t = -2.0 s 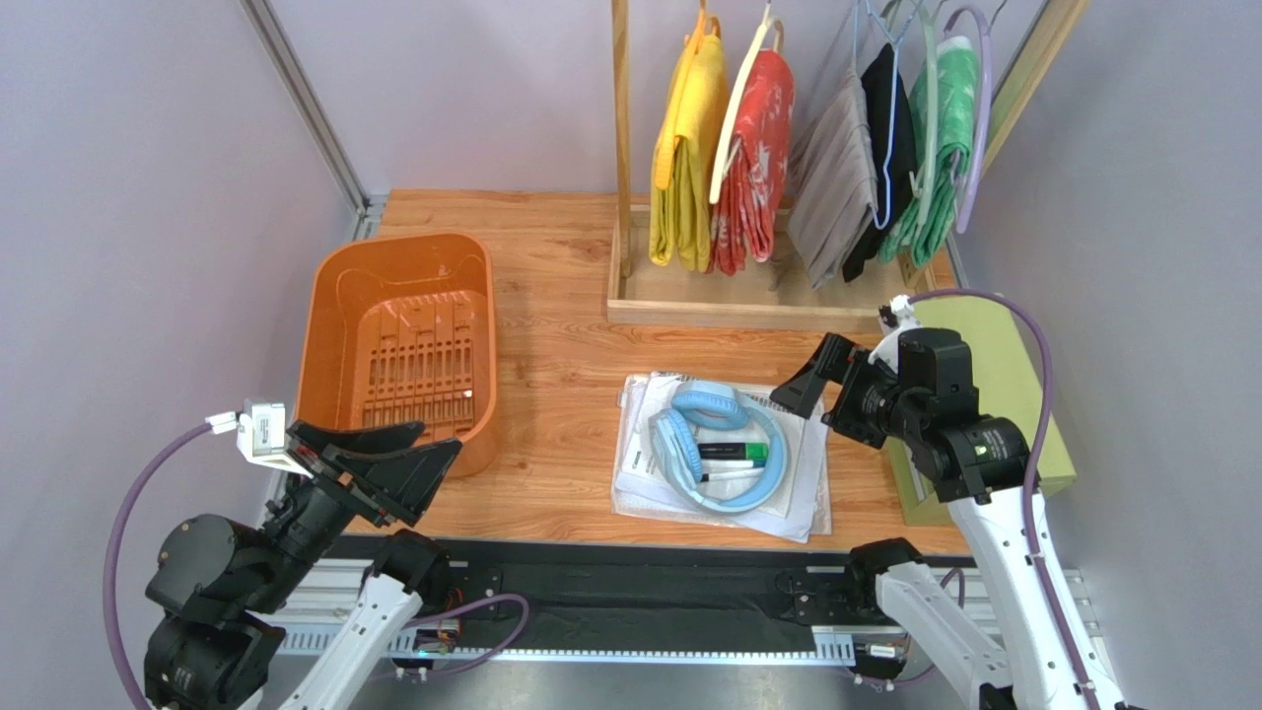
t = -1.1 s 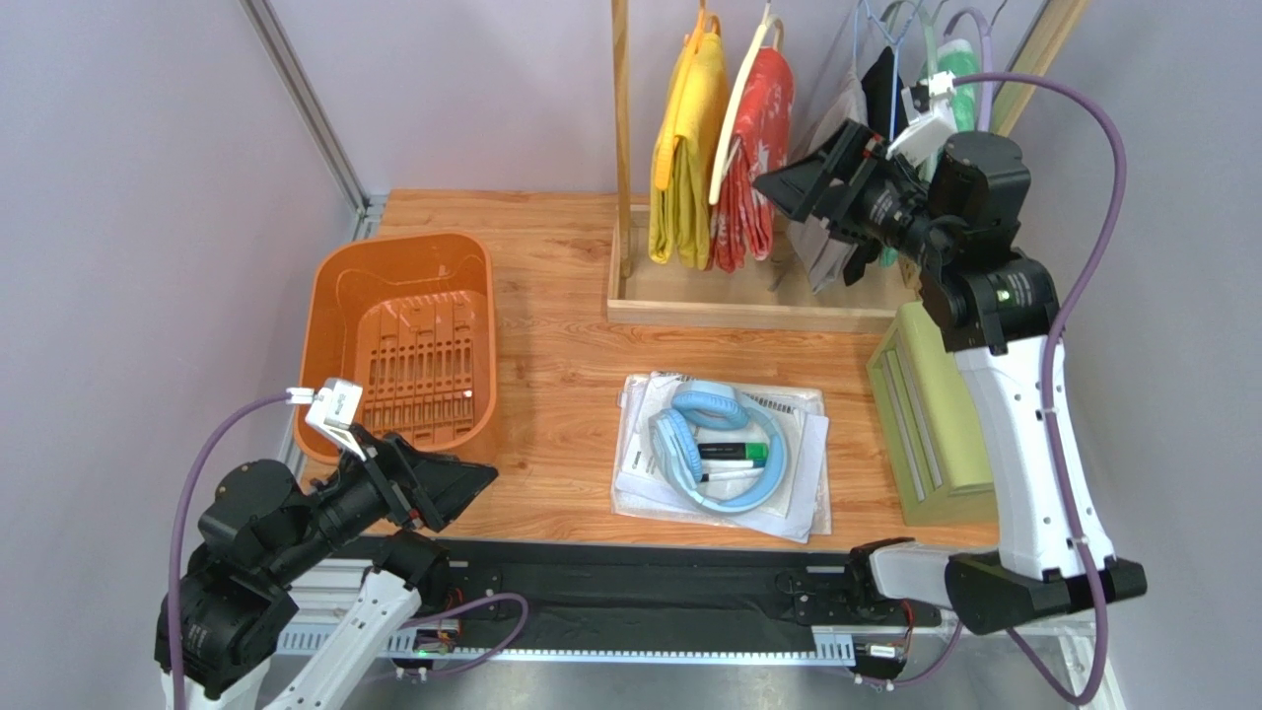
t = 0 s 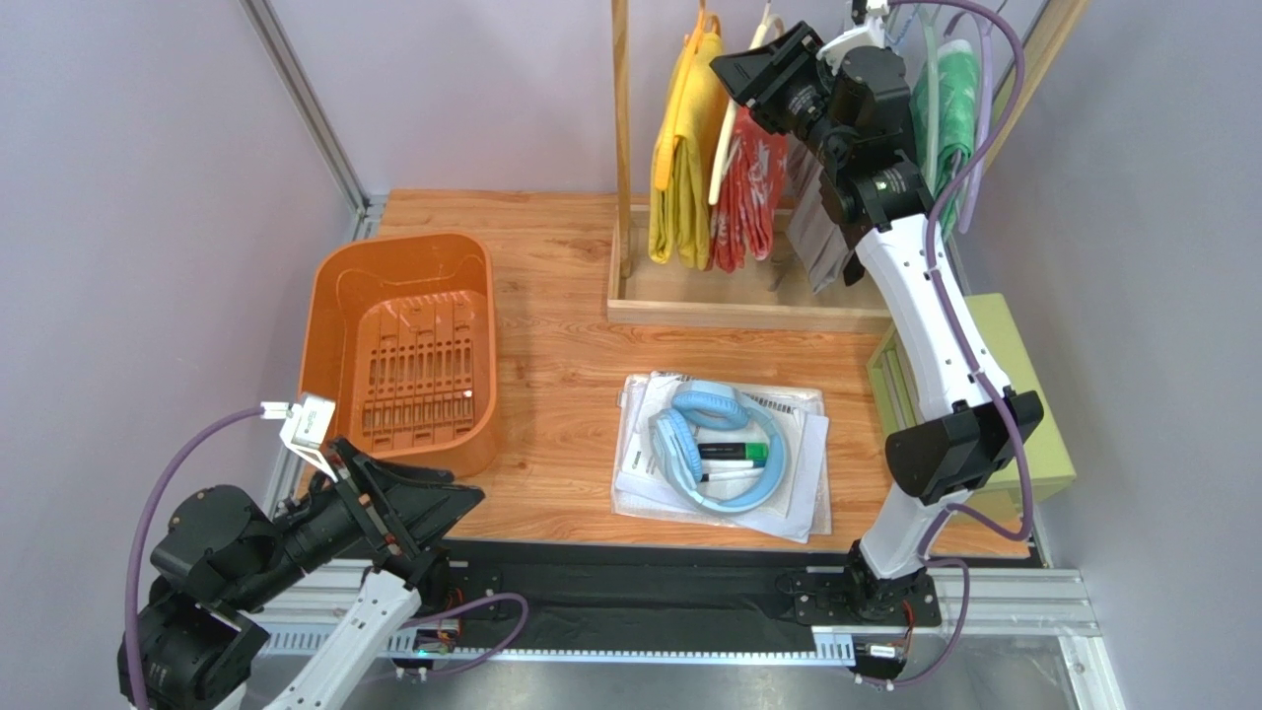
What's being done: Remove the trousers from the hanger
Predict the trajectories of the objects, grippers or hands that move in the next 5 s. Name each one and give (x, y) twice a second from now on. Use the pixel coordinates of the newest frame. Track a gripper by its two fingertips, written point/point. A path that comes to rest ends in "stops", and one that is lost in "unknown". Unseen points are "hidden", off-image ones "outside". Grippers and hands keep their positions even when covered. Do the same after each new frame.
red and white trousers: (753, 162) (751, 162) (736, 137) (745, 144) (762, 151) (765, 215) (793, 281) (796, 309) (805, 301) (809, 298) (817, 298)
cream hanger: (743, 101) (743, 103) (734, 95) (745, 97) (774, 113) (795, 172) (831, 246) (848, 282) (865, 280) (873, 280) (887, 283)
robot's left gripper: (453, 473)/(481, 488) (470, 480)/(493, 500) (493, 443)/(518, 458) (506, 406)/(530, 421) (535, 376)/(557, 388) (590, 368)/(611, 396) (669, 337)/(712, 380) (742, 326)/(785, 359) (750, 315)/(804, 351) (764, 324)/(819, 361) (771, 311)/(827, 342)
robot's right gripper: (719, 61)/(734, 75) (738, 54)/(742, 59) (726, 51)/(726, 53) (738, 51)/(738, 52) (767, 62)/(768, 64) (778, 126)/(779, 127) (820, 201)/(820, 203) (842, 223)/(842, 225) (861, 222)/(861, 224) (873, 220)/(872, 222) (888, 226)/(887, 228)

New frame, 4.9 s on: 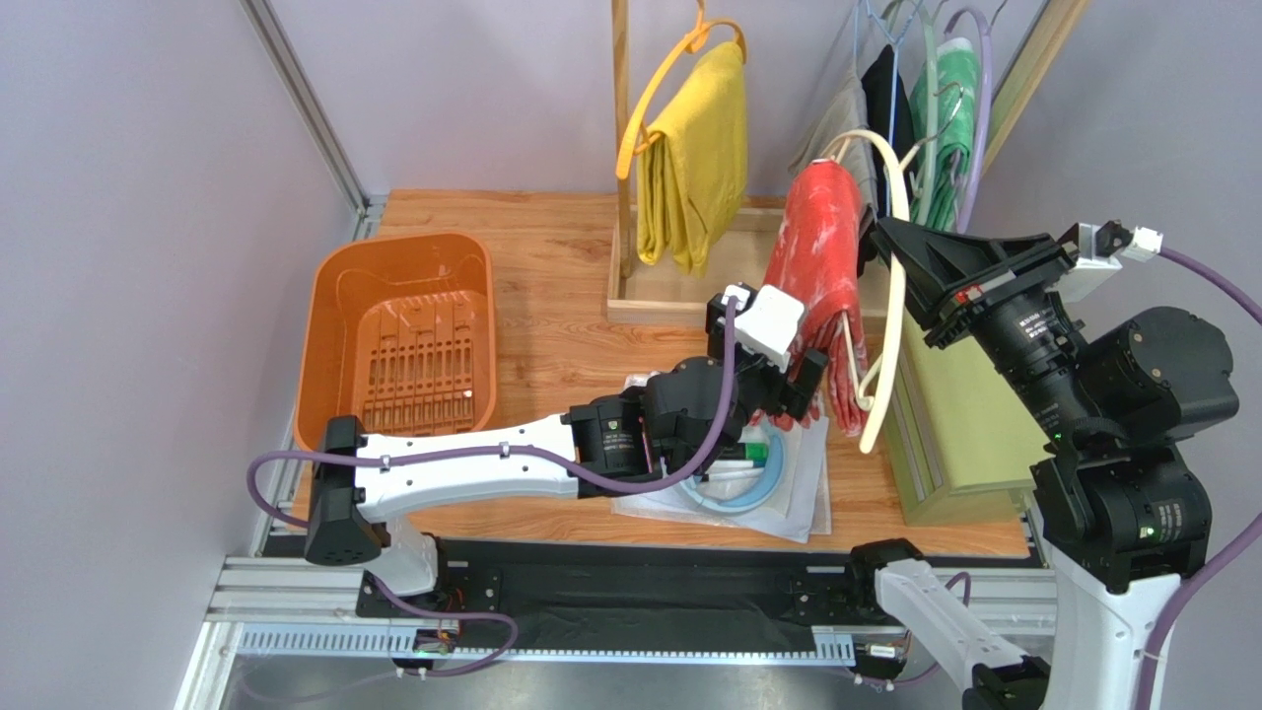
red and white trousers: (816, 298) (822, 298) (817, 305) (821, 304) (817, 310) (812, 329) (800, 349) (787, 345) (766, 321) (747, 305) (496, 259)
cream hanger: (885, 282) (894, 291) (894, 295) (893, 294) (892, 300) (886, 317) (876, 344) (870, 359) (856, 354) (846, 370) (841, 402)
robot's left gripper: (767, 315)/(822, 347) (779, 301)/(836, 330) (770, 291)/(832, 326) (800, 293)/(833, 313) (821, 298)/(821, 298) (821, 291)/(821, 291) (810, 268)/(810, 268) (780, 237)/(780, 237) (773, 200)/(773, 200) (699, 234)/(699, 234) (429, 180)/(429, 180)
robot's right gripper: (886, 224)/(885, 226) (896, 234)/(894, 235) (892, 240)/(891, 242) (894, 244)/(893, 245) (898, 248)/(896, 250) (885, 269)/(884, 271) (861, 307)/(861, 308) (861, 330)/(860, 331) (851, 325)/(850, 326) (835, 352)/(835, 353) (835, 364)/(835, 365)

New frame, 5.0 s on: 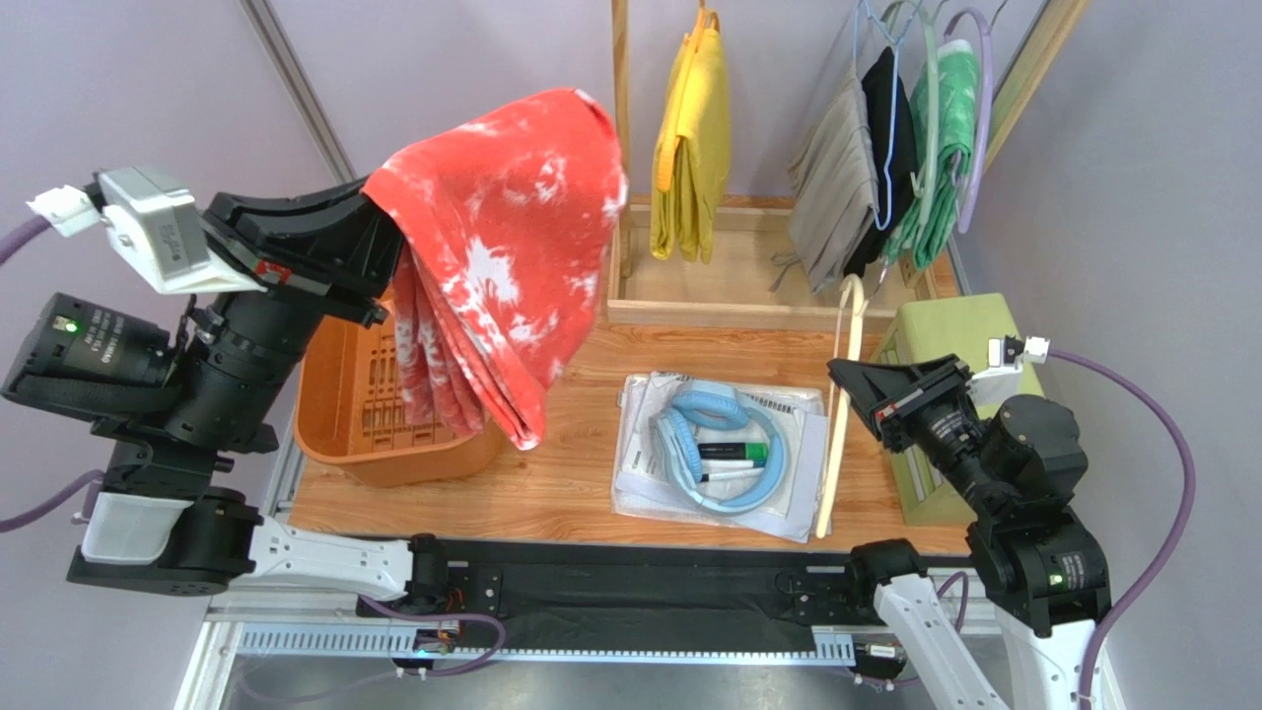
red and white trousers: (495, 256) (514, 339) (495, 320) (426, 277) (394, 345) (410, 373) (429, 373) (435, 371) (439, 367) (444, 359) (446, 357)
cream hanger: (840, 402) (856, 387) (856, 383) (848, 373) (838, 365) (834, 361) (829, 361) (825, 358) (823, 349) (818, 331) (807, 240)
robot's left gripper: (426, 170)/(426, 170) (466, 274)/(466, 274) (452, 227)/(452, 227) (368, 182)/(368, 182) (295, 276)/(295, 276) (367, 280)/(367, 280) (410, 276)/(410, 276) (424, 279)/(424, 279) (407, 286)/(440, 285) (445, 340)/(479, 339) (509, 428)/(531, 434)
robot's right gripper: (833, 365)/(833, 367) (845, 355)/(845, 356) (842, 353)/(843, 354) (835, 349)/(836, 350) (822, 338)/(822, 339) (818, 339)/(819, 340) (815, 339)/(815, 339) (808, 332)/(808, 333) (804, 325)/(805, 325) (802, 316)/(803, 317) (788, 218)/(789, 219)

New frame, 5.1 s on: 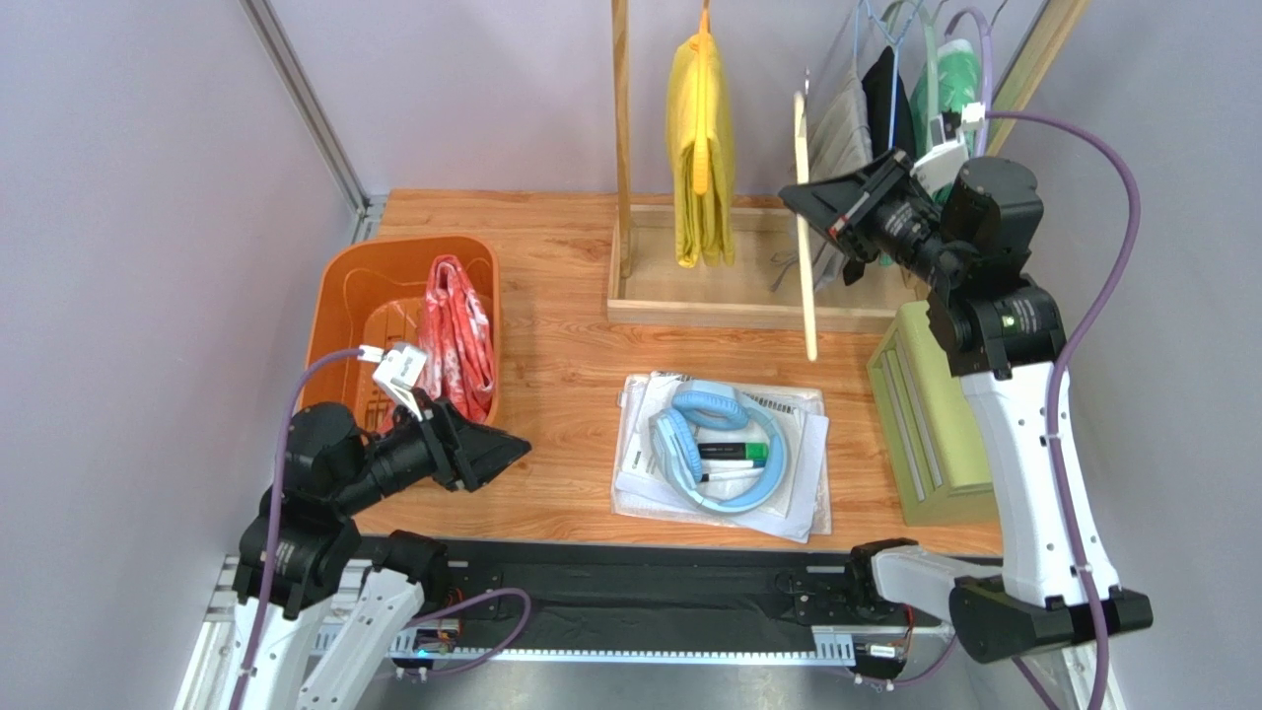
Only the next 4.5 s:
cream hanger: (805, 221) (787, 148) (771, 102) stops
robot's left gripper: (508, 434)/(529, 442) (493, 457)/(512, 467) (485, 465)/(504, 474) (482, 467)/(501, 476) (485, 461)/(509, 469) (485, 431)/(512, 445) (519, 428)/(540, 452) (542, 461)/(553, 486) (564, 478)/(561, 505) (568, 473)/(554, 497)
robot's right gripper: (788, 194)/(789, 195) (774, 111)/(774, 112) (765, 56)/(766, 58) (758, 66)/(759, 67) (753, 90)/(764, 106) (756, 137)/(810, 162) (762, 314)/(827, 318) (722, 411)/(770, 412) (711, 463)/(726, 454) (712, 468)/(722, 456)

